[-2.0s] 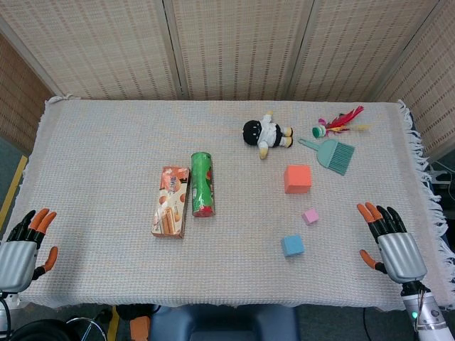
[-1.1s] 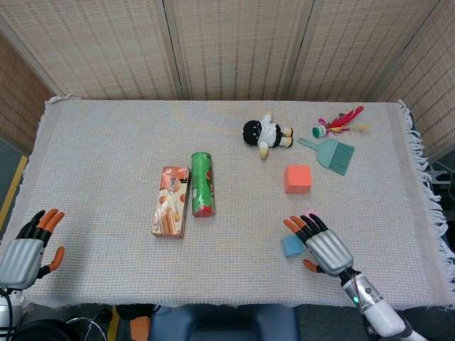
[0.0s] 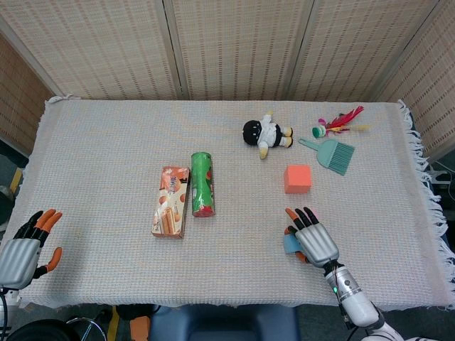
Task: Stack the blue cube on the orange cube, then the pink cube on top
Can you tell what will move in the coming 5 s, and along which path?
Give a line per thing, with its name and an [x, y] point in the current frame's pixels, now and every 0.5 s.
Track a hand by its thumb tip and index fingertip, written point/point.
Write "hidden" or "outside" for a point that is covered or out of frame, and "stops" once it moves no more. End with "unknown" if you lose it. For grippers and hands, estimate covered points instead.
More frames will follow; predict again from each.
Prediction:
blue cube: [294, 243] [296, 206] [307, 175] [303, 169] stops
right robot hand: [296, 253]/[286, 232] [300, 216]/[289, 195] [310, 186]/[299, 166] [306, 180]/[296, 160] [304, 183]/[294, 163] [305, 183]/[296, 163] [305, 183]/[296, 163] [304, 184]/[293, 155] [305, 194]/[290, 154] [325, 225]/[307, 186] [328, 233]/[312, 202]

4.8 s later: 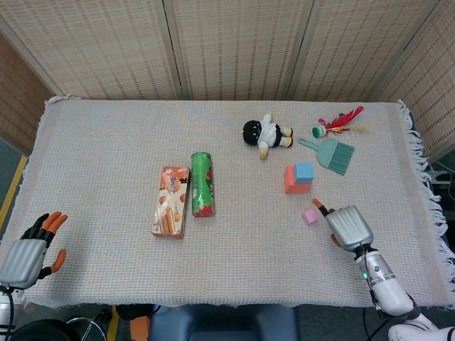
pink cube: [310, 217] [310, 217] [310, 217] [310, 217] [309, 214] [307, 197] [306, 172] [306, 163] [307, 165] stops
right robot hand: [332, 236]/[314, 200] [323, 229]/[309, 204] [317, 226]/[306, 207] [314, 224]/[306, 209] [312, 221]/[306, 207] [310, 205]/[305, 189] [309, 180]/[305, 164] [309, 171]/[305, 155] [310, 173]/[305, 156] stops

